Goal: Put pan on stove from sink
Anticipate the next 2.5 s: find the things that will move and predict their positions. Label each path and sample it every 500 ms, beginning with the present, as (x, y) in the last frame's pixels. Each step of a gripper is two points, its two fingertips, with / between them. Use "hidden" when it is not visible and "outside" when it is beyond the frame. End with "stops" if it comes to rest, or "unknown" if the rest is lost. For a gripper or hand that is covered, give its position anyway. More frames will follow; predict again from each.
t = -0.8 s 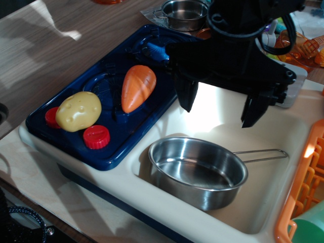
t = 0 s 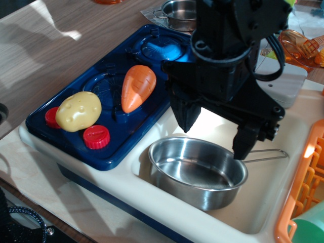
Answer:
steel pan with wire handle: (199, 173) (199, 173) (199, 173) (194, 166) (189, 160) (185, 154)
black robot gripper: (186, 133)/(237, 159) (198, 160)/(250, 191) (206, 188)/(259, 221) (213, 184)/(249, 207) (219, 181)/(239, 194) (225, 178)/(231, 183)

